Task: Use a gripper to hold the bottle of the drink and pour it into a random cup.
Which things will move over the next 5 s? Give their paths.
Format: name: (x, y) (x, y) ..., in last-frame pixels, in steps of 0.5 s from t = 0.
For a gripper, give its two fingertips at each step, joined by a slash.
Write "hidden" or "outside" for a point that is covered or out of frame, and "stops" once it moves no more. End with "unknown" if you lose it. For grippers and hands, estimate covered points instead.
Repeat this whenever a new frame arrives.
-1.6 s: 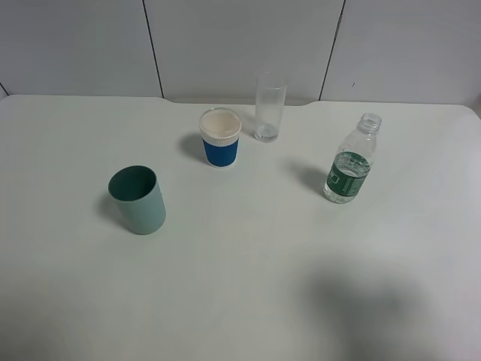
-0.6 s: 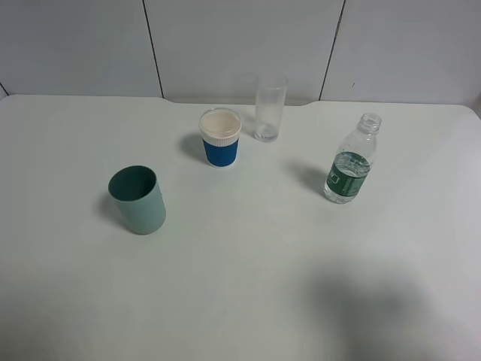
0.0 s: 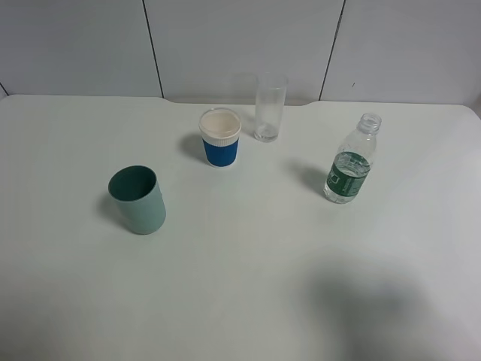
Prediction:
black robot gripper: outside outside outside outside outside outside (459, 143)/(464, 129) (418, 146)/(422, 135) (371, 153)/(374, 146) (351, 168)/(356, 163) (349, 160)/(354, 156)

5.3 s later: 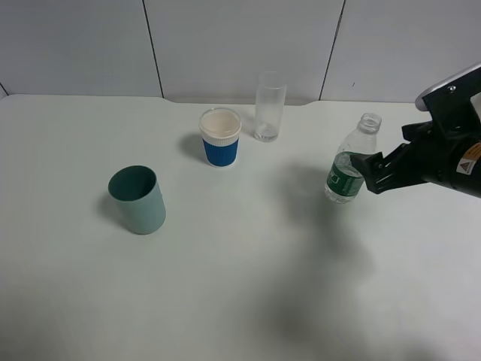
clear plastic bottle with green label: (352, 160) (352, 160) (352, 160) (352, 160) (352, 160) (351, 160) (353, 158) (357, 151) (355, 135) (352, 118) (345, 107)
black robot gripper: (349, 159)/(356, 154) (335, 182)/(361, 153) (325, 187)/(359, 148) (324, 184)/(357, 149) (326, 178)/(355, 151) (331, 172)/(352, 154) (334, 170)/(352, 154) (336, 163)/(354, 146) (334, 148)/(352, 132) (331, 132)/(349, 117) (324, 121)/(342, 107)

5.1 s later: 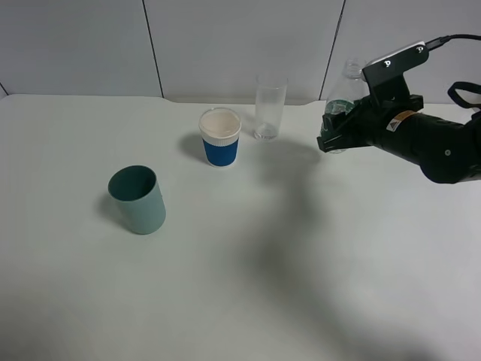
clear plastic bottle with green label: (343, 106) (317, 88) (304, 83) (295, 85) (284, 89) (279, 81) (280, 96) (295, 96) (310, 91) (310, 88) (307, 92)
black robot gripper: (323, 120)/(340, 106) (298, 101)/(316, 88) (285, 96)/(304, 83) (277, 99)/(295, 85) (266, 102)/(285, 87) (261, 93)/(281, 79) (263, 109)/(284, 94) (277, 108)/(301, 93) (293, 101)/(320, 87) (294, 99)/(320, 83) (292, 104)/(316, 86)

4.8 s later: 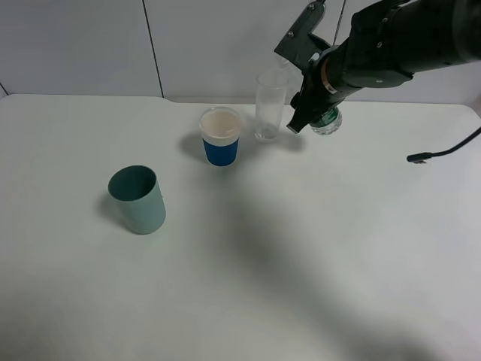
clear plastic bottle with green label: (310, 92) (302, 90) (297, 88) (300, 92) (294, 96) (299, 97) (302, 87) (300, 92) (297, 98) (292, 97) (288, 96)
black robot gripper: (295, 105)/(319, 86) (286, 104)/(311, 83) (282, 105)/(306, 82) (286, 110)/(308, 83) (283, 115)/(302, 86) (288, 116)/(305, 86) (291, 106)/(306, 74) (290, 110)/(303, 78) (289, 117)/(298, 83) (285, 117)/(293, 83) (281, 116)/(288, 82)

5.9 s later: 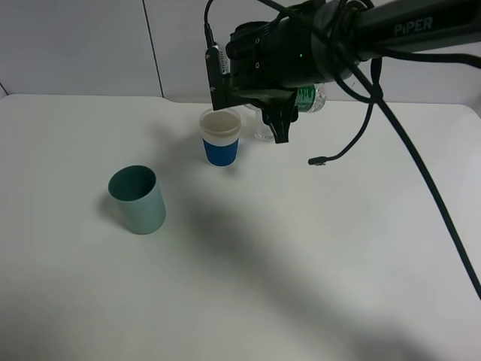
clear plastic bottle with green label: (279, 95) (282, 94) (286, 93) (288, 92) (286, 92) (286, 89) (286, 86) (286, 84) (287, 82) (289, 80) (289, 78)
black robot gripper: (273, 115)/(278, 80) (277, 114)/(280, 80) (281, 113)/(281, 79) (284, 113)/(282, 78) (282, 113)/(280, 78) (285, 110)/(279, 76) (288, 107)/(278, 74) (290, 104)/(277, 72) (292, 102)/(278, 70) (294, 101)/(279, 68) (295, 99)/(279, 67)

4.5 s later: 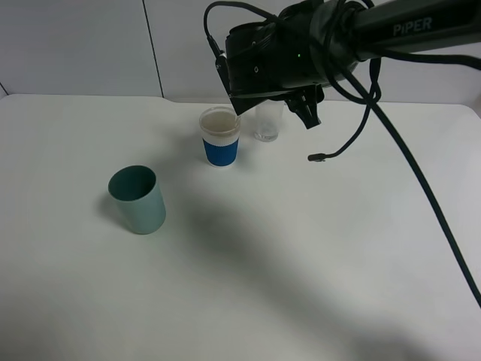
clear plastic bottle with green label: (289, 80) (289, 78) (283, 74) (273, 68) (273, 67) (272, 65) (271, 63) (269, 61) (269, 60) (266, 60) (263, 61)
black robot gripper: (294, 101)/(279, 68) (295, 99)/(279, 67) (289, 94)/(272, 62) (279, 89)/(262, 56) (281, 87)/(262, 56) (282, 84)/(260, 55) (282, 80)/(258, 53) (283, 77)/(255, 52) (283, 75)/(254, 52) (282, 73)/(251, 53) (279, 74)/(247, 55)

